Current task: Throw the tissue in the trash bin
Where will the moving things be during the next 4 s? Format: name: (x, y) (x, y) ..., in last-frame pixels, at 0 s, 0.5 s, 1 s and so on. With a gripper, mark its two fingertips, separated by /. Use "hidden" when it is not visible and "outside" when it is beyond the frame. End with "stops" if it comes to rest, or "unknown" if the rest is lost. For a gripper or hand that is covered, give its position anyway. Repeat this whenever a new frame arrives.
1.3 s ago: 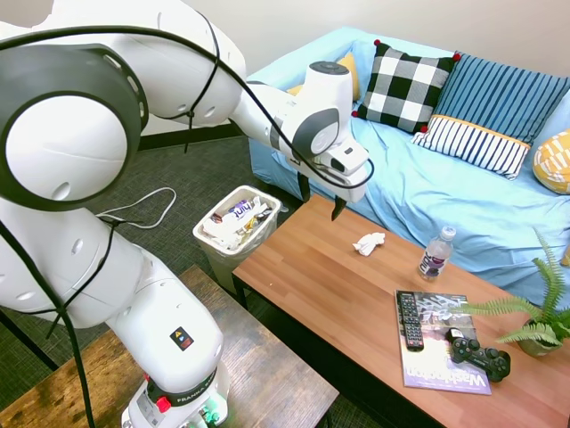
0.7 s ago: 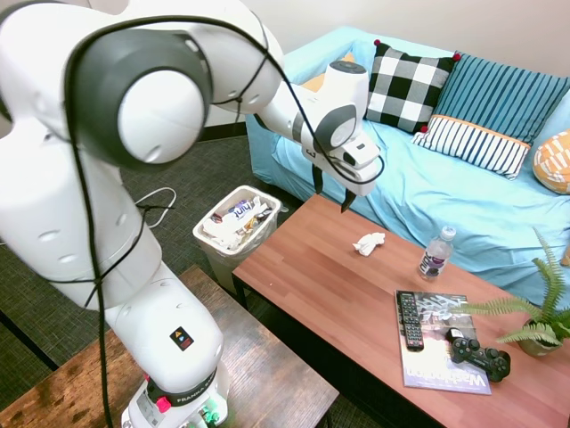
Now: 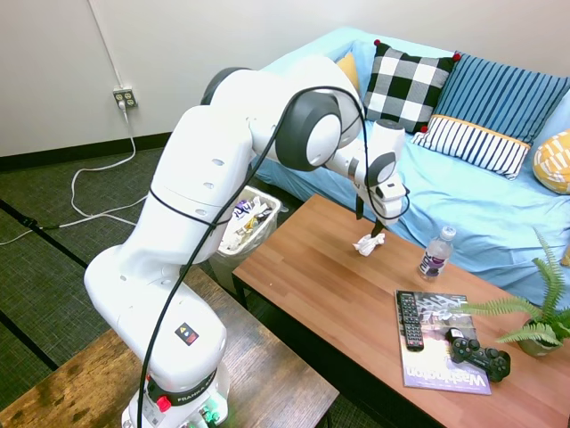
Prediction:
crumpled white tissue: (369, 243) (369, 243) (369, 243) (367, 238) (364, 205) (310, 168) (261, 174) (259, 193) (256, 212)
gripper: (372, 232)/(359, 215) (377, 243)/(366, 226) (376, 248)/(366, 232) (373, 244)/(367, 234) (368, 211)/(365, 207) (308, 167)/(308, 167) (263, 177)/(263, 177) (252, 185)/(252, 185) (254, 187)/(248, 186)

